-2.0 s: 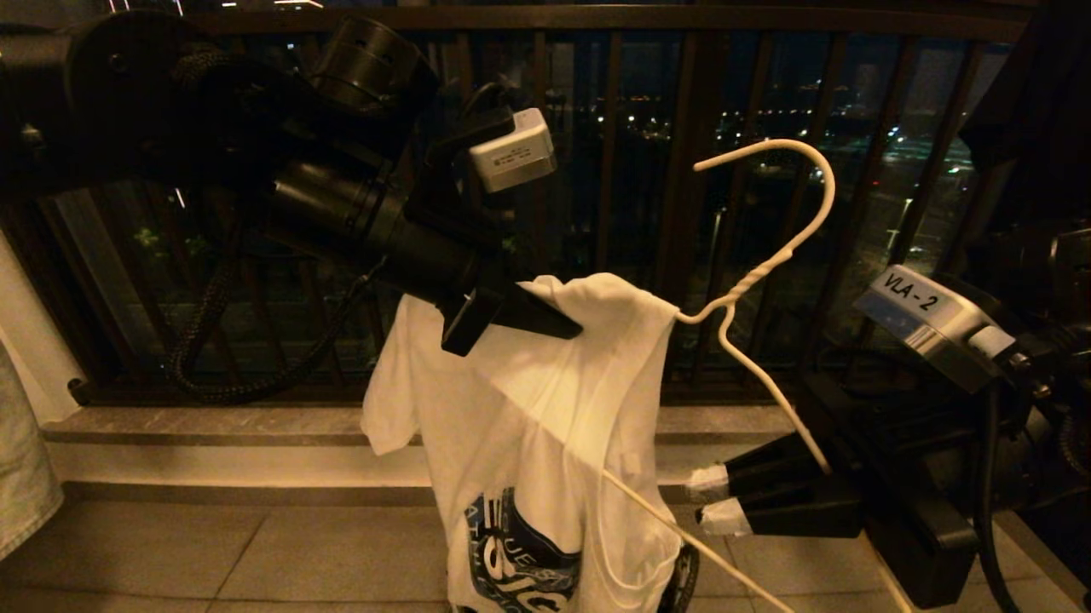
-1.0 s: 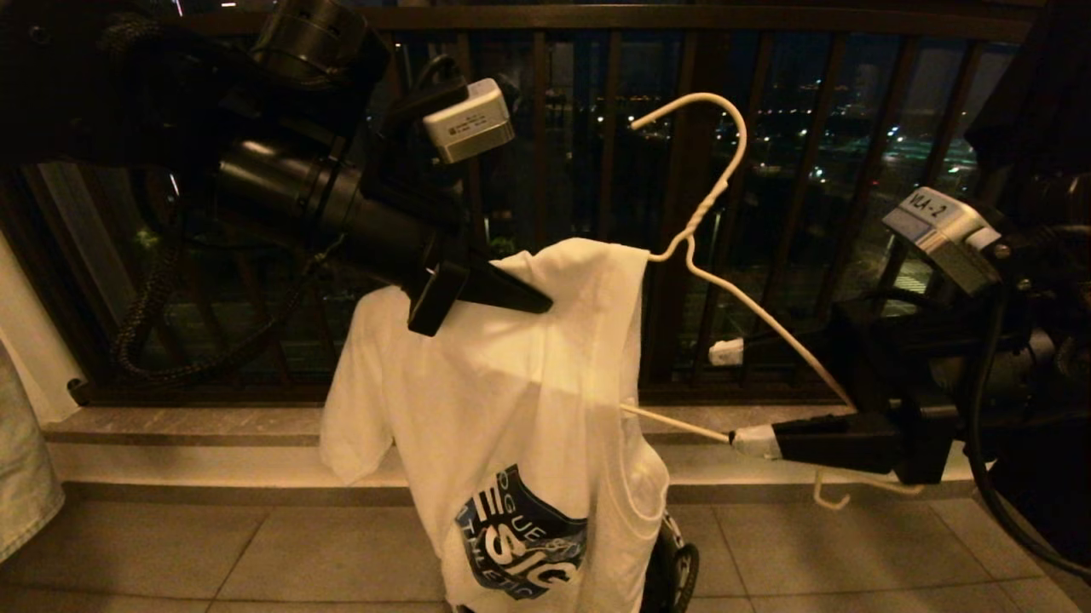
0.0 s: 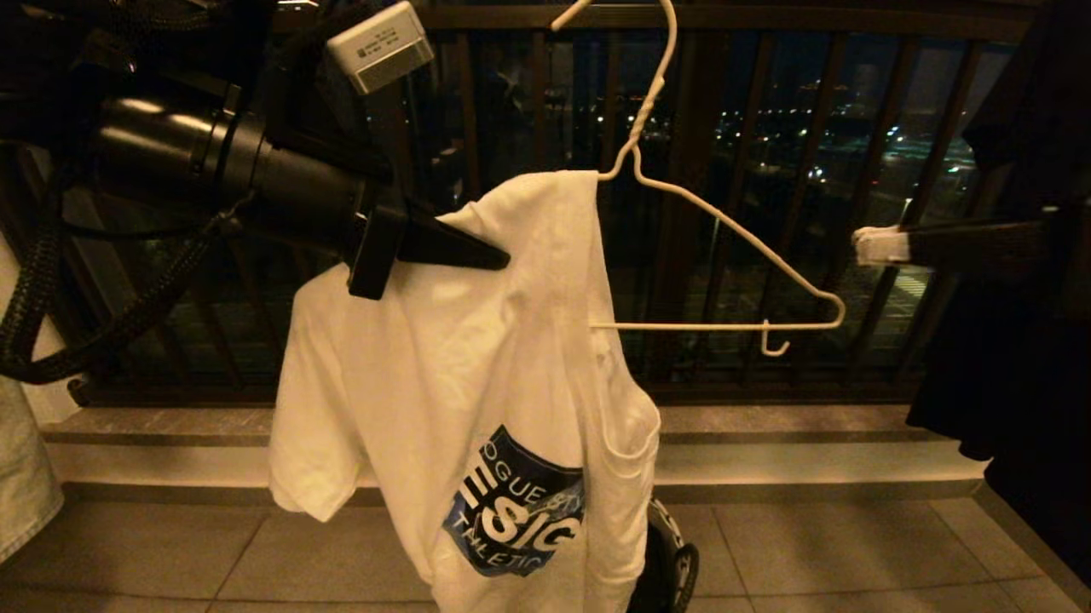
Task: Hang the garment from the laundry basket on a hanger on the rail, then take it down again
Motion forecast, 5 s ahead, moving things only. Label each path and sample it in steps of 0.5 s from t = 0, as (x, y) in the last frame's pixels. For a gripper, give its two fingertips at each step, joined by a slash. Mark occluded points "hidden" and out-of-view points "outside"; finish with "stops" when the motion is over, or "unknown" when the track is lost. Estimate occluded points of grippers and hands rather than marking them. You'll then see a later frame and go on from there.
white printed T-shirt: (477, 405) (439, 392) (424, 377) (424, 357) (416, 352) (416, 348) (415, 343) (419, 338) (425, 346) (441, 366) (462, 379)
white wire hanger: (607, 213) (567, 186) (560, 159) (562, 123) (559, 115) (558, 111) (554, 102) (546, 93) (534, 109) (523, 142) (520, 163)
robot's left gripper: (502, 246)/(505, 252) (466, 224)/(470, 229) (458, 211)/(462, 217) (463, 175)/(468, 179) (460, 167)/(464, 171) (458, 163)/(463, 167) (454, 158)/(459, 162) (444, 145)/(448, 148) (434, 165)/(438, 168) (431, 195)/(436, 199) (427, 219)/(431, 223)
robot's right gripper: (861, 248)/(858, 243) (887, 351)/(886, 351) (703, 406)/(713, 408) (621, 350)/(666, 382) (597, 325)/(659, 368) (585, 349)/(656, 389) (603, 359)/(649, 383) (656, 335)/(657, 336) (689, 304)/(691, 305) (714, 292)/(715, 293) (739, 274)/(741, 275)

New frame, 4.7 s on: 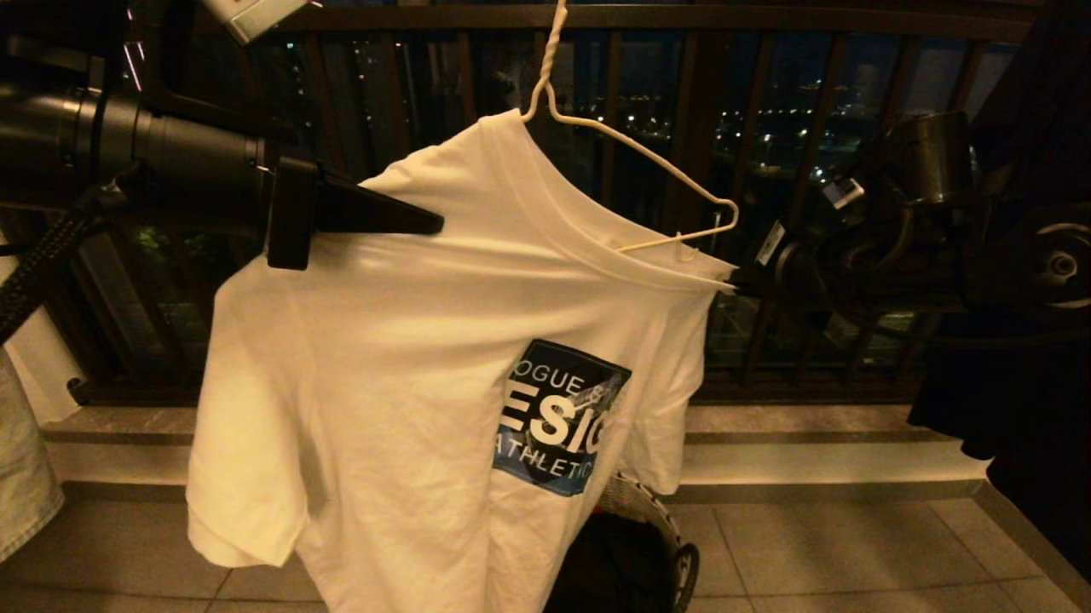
white printed T-shirt: (452, 375) (470, 383) (478, 391) (493, 405) (508, 417) (522, 427) (528, 429) (526, 426) (533, 423) (543, 421) (542, 419)
white wire hanger: (520, 155) (520, 171) (520, 184) (525, 204) (536, 219) (548, 233) (558, 235) (554, 235) (553, 238) (555, 243) (551, 247)
robot's left gripper: (428, 209)/(432, 213) (425, 232)/(430, 237) (427, 254)/(430, 258) (434, 282)/(438, 287) (452, 310)/(455, 315) (462, 320)/(465, 326) (475, 321)/(478, 326) (474, 318)/(478, 323) (476, 295)/(480, 300) (483, 317)/(488, 321) (484, 308)/(490, 312)
robot's right gripper: (729, 287)/(730, 288) (745, 268)/(746, 269) (744, 268)/(745, 269) (746, 268)/(747, 269) (754, 265)/(755, 266) (762, 254)/(763, 255) (759, 247)/(760, 248) (748, 227)/(749, 228) (706, 220)/(707, 221) (666, 202)/(668, 203) (625, 204)/(627, 204)

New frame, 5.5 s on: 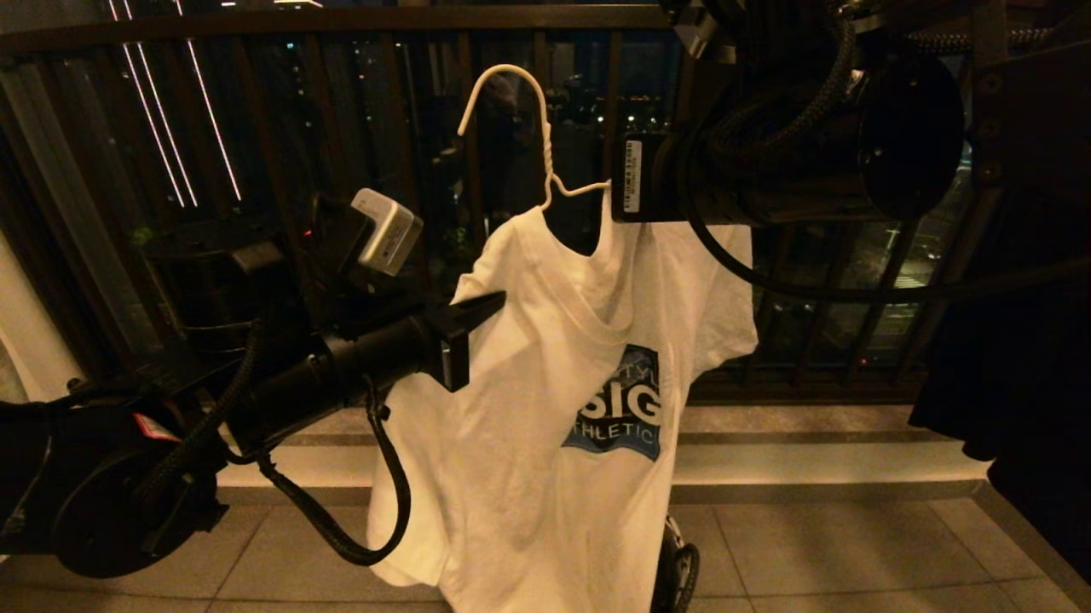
white printed T-shirt: (559, 412) (582, 425) (582, 412) (581, 398) (580, 383) (580, 379) (585, 390) (592, 406) (597, 428) (606, 459) (625, 471)
white wire hanger: (559, 235) (591, 254) (587, 239) (580, 222) (573, 204) (574, 204) (580, 219) (588, 238) (596, 265) (609, 299) (624, 309)
robot's left gripper: (495, 286)/(502, 290) (528, 305)/(535, 308) (525, 287)/(532, 290) (510, 262)/(517, 265) (511, 261)/(517, 263) (511, 265)/(518, 267) (520, 290)/(525, 293) (526, 321)/(531, 324) (527, 353)/(530, 358) (527, 395)/(529, 401) (536, 407)/(539, 413)
robot's right gripper: (623, 198)/(625, 198) (593, 197)/(595, 197) (593, 199)/(602, 198) (563, 195)/(639, 190) (647, 191)/(666, 189) (688, 163)/(691, 163) (725, 147)/(727, 147) (781, 218)/(783, 217) (747, 229)/(808, 180) (728, 268)/(780, 191) (717, 343)/(751, 247)

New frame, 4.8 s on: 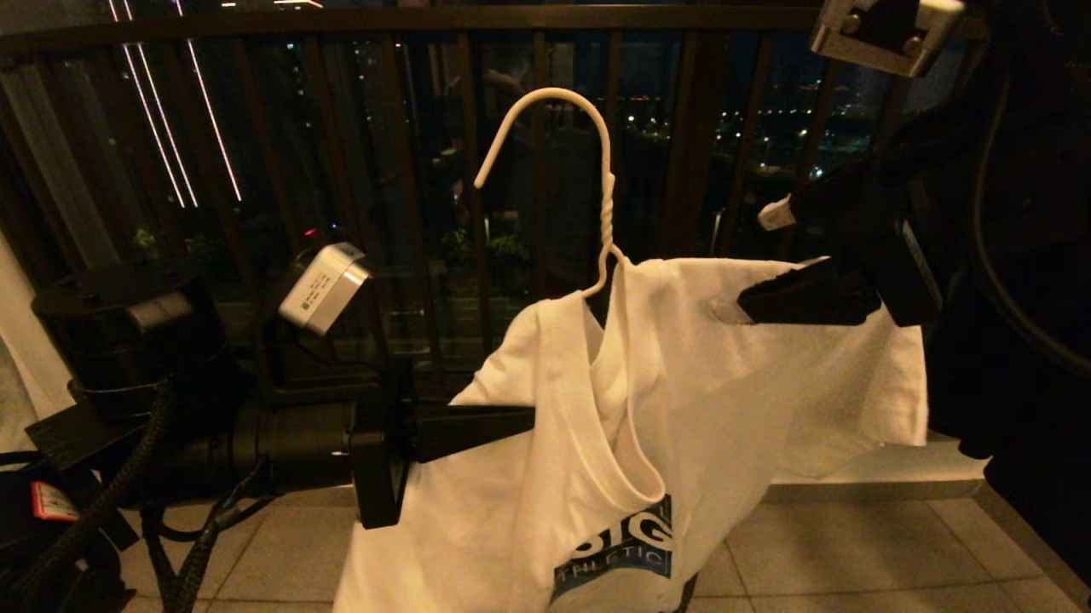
white printed T-shirt: (624, 463) (627, 484) (643, 491) (659, 497) (673, 502) (674, 502) (678, 502) (697, 487) (712, 472) (704, 459) (688, 434)
white wire hanger: (619, 301) (632, 321) (635, 326) (638, 331) (641, 335) (641, 330) (638, 327) (644, 314) (649, 301) (648, 282) (640, 241)
robot's left gripper: (533, 401)/(536, 407) (538, 425)/(540, 432) (535, 422)/(538, 430) (534, 423)/(537, 430) (534, 409)/(537, 416) (535, 408)/(538, 415) (530, 399)/(541, 432) (492, 348)/(517, 402) (441, 283)/(472, 326) (428, 259)/(444, 272) (413, 227)/(415, 227)
robot's right gripper: (719, 313)/(764, 226) (707, 368)/(725, 261) (696, 421)/(698, 307) (688, 402)/(689, 319) (691, 364)/(691, 358) (694, 361)/(694, 354) (693, 357)/(693, 351) (694, 347)/(694, 341) (699, 332)/(699, 326) (692, 311)/(692, 305) (681, 271)/(682, 266)

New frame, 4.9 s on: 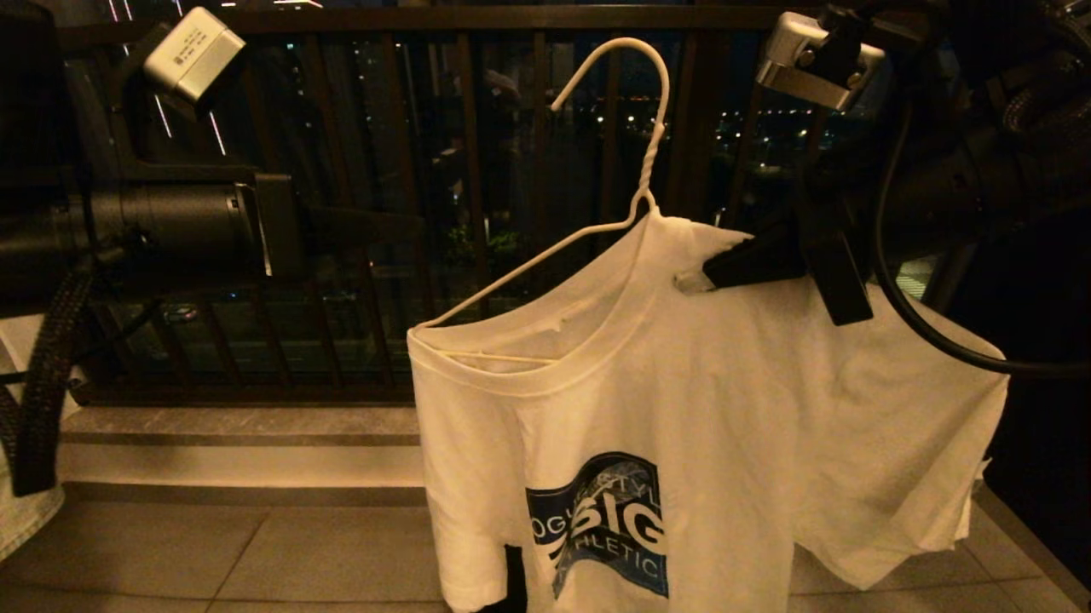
white printed T-shirt: (690, 439) (676, 401) (693, 382) (735, 375) (730, 375) (734, 374) (739, 372) (742, 369) stops
white wire hanger: (641, 249) (638, 193) (637, 165) (637, 165) (640, 165) (644, 163) (644, 158) (642, 157) (640, 158) (637, 161) (648, 164)
robot's left gripper: (417, 222)/(419, 222) (392, 227)/(394, 226) (381, 216)/(388, 212) (374, 239)/(427, 209) (381, 255)/(434, 223) (437, 285)/(440, 283) (499, 386)/(502, 385) (499, 399)/(511, 392) (510, 379)/(540, 356) (532, 368)/(570, 339) (556, 375)/(600, 347)
robot's right gripper: (683, 280)/(685, 275) (674, 230)/(676, 227) (664, 208)/(667, 205) (664, 210)/(667, 207) (669, 208)/(672, 206) (674, 206)/(677, 203) (679, 203)/(681, 200) (683, 200)/(684, 198) (684, 198)/(684, 195) (682, 202)/(682, 200) (683, 211)/(684, 208)

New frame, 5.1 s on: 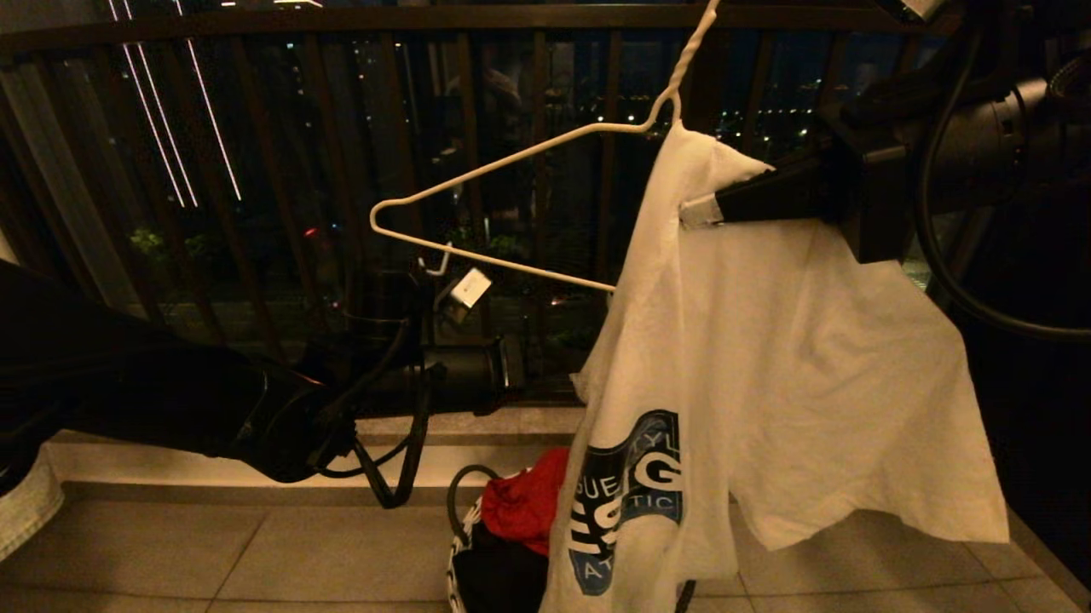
white printed T-shirt: (752, 375) (752, 375) (753, 375) (758, 377) (754, 378) (735, 387) (714, 396) (685, 401) (648, 407) (614, 409) (563, 409)
white wire hanger: (653, 165) (648, 167) (657, 161) (665, 164) (672, 164) (679, 180) (685, 208) (673, 230) (641, 244) (606, 246) (586, 238)
robot's left gripper: (554, 383)/(600, 356) (536, 425)/(590, 412) (521, 427)/(580, 421) (495, 403)/(552, 392) (468, 377)/(504, 366) (454, 337)/(456, 336) (390, 302)/(392, 301) (363, 218)/(365, 217) (430, 194)/(433, 193) (498, 172)/(501, 171) (561, 188)/(565, 187)
robot's right gripper: (685, 211)/(685, 208) (687, 208)/(687, 205) (694, 202)/(694, 199) (704, 205)/(704, 202) (713, 207)/(713, 203) (717, 230)/(717, 227) (734, 247)/(734, 244) (727, 270)/(728, 267) (694, 277)/(695, 274) (641, 297)/(641, 294) (622, 286)/(623, 283)

